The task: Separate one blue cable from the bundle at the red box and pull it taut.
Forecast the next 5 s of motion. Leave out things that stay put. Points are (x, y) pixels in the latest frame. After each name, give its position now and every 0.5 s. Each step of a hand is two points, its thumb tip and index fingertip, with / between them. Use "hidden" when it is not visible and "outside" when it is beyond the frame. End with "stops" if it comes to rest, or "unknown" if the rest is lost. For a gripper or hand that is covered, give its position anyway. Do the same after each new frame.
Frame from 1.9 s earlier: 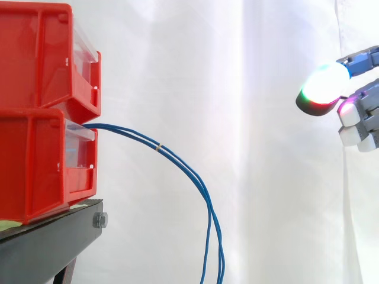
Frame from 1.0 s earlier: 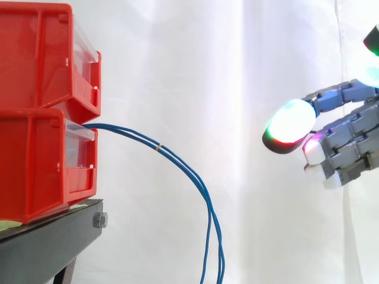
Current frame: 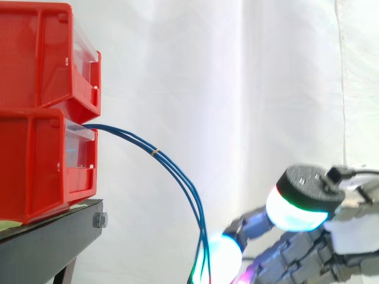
blue cable: (176, 170) (178, 168) (181, 166) (181, 166) (182, 165) (186, 164) (189, 162) (181, 165) (187, 161) (206, 147) (219, 136)
taped pair of blue cables: (174, 170) (177, 168) (179, 166) (179, 166) (181, 165) (185, 164) (187, 163) (180, 165) (186, 162) (204, 148) (217, 137)
five-fingered robot hand: (286, 214)/(212, 266) (279, 137)/(205, 199) (256, 102)/(180, 170) (227, 127)/(150, 193) (217, 136)/(142, 199) (216, 127)/(145, 185) (216, 122)/(150, 175) (217, 131)/(154, 181) (214, 123)/(150, 171) (210, 114)/(155, 153) (209, 108)/(162, 140)

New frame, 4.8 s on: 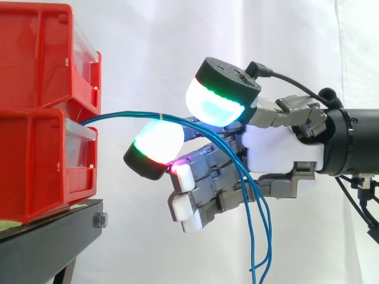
blue cable: (217, 138) (221, 133) (225, 127) (227, 125) (224, 126) (225, 127) (220, 126) (214, 125) (215, 124) (219, 124) (226, 115)
taped pair of blue cables: (216, 139) (219, 133) (223, 128) (226, 125) (223, 127) (224, 128) (218, 127) (213, 126) (214, 125) (219, 124) (225, 115)
five-fingered robot hand: (207, 109)/(159, 142) (211, 106)/(166, 136) (216, 102)/(173, 130) (209, 99)/(176, 127) (216, 103)/(174, 128) (223, 106)/(172, 129) (221, 107)/(174, 127) (219, 108)/(176, 125) (222, 109)/(180, 122) (232, 112)/(181, 119) (223, 95)/(178, 116)

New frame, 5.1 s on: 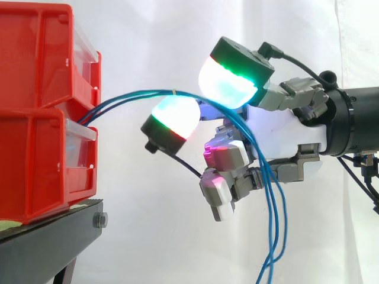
blue cable: (228, 112) (220, 117) (223, 115) (227, 112) (225, 109) (215, 106) (218, 109) (220, 112) (229, 114) (225, 115) (233, 124)
taped pair of blue cables: (226, 113) (219, 118) (222, 115) (225, 113) (223, 114) (214, 121) (207, 132) (200, 143) (200, 146) stops
five-fingered robot hand: (220, 91)/(178, 115) (224, 99)/(184, 111) (227, 98)/(184, 110) (230, 97)/(184, 109) (229, 95)/(184, 110) (223, 92)/(184, 112) (233, 106)/(186, 112) (243, 120)/(188, 111) (220, 89)/(182, 112) (220, 93)/(185, 113) (221, 98)/(189, 117)

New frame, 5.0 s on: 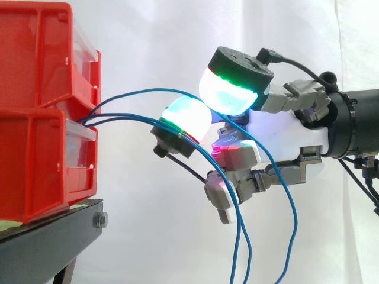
blue cable: (233, 124) (242, 137) (237, 135) (233, 121) (237, 104) (237, 101) (237, 98) (238, 95) (238, 96) (237, 100) (235, 104)
taped pair of blue cables: (199, 148) (198, 152) (198, 153) (198, 153) (198, 154) (198, 154) (198, 154) (198, 154) (198, 154) (197, 154) (195, 154)
five-fingered robot hand: (221, 98)/(189, 117) (227, 111)/(195, 129) (231, 115)/(199, 133) (250, 113)/(218, 132) (277, 107)/(245, 127) (279, 104)/(247, 124) (276, 100)/(246, 121) (274, 96)/(245, 117) (274, 97)/(244, 118) (292, 101)/(263, 121) (322, 105)/(293, 125)

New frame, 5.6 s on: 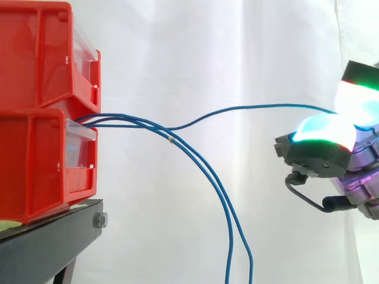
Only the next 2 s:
blue cable: (232, 108) (227, 114) (222, 119) stops
five-fingered robot hand: (357, 110)/(329, 130) (362, 120)/(331, 138) (366, 128)/(333, 145) stops

